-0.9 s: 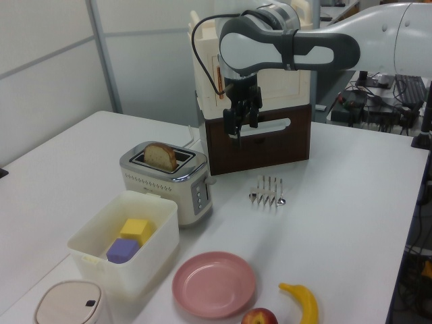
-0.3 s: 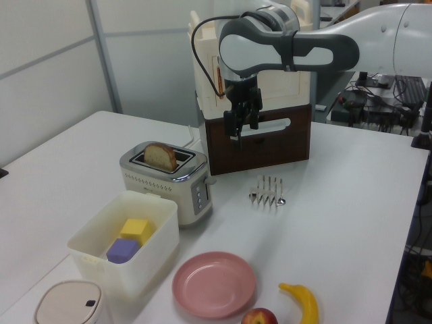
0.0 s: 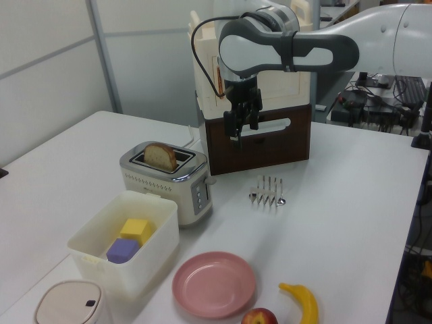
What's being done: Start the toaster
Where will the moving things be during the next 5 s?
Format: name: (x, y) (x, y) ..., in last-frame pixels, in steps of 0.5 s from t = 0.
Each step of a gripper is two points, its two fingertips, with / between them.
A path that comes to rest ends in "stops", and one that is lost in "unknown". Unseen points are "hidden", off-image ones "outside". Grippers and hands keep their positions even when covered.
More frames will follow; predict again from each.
gripper: (254, 130)/(238, 147) (254, 130)/(238, 147) (254, 131)/(238, 148) (254, 132)/(239, 148) (256, 140)/(246, 152) (252, 149)/(252, 149) (247, 148)/(247, 148) (228, 153)/(228, 153) (220, 169)/(219, 169) (219, 174)/(219, 175) (215, 179)/(215, 179)

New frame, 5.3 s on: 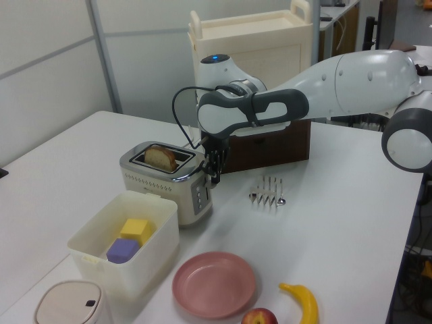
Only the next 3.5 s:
toaster lever: (211, 185) (212, 193) (212, 197) (212, 196) (211, 187) (211, 182) stops
slice of bread: (160, 161) (161, 168) (162, 171) (162, 170) (161, 163) (160, 159) stops
gripper: (216, 182)/(215, 182) (215, 188)/(214, 188) (215, 195)/(215, 195) (215, 194)/(215, 195) (211, 181)/(210, 181) (212, 167)/(212, 167) (223, 153)/(214, 162) (236, 139)/(220, 155)

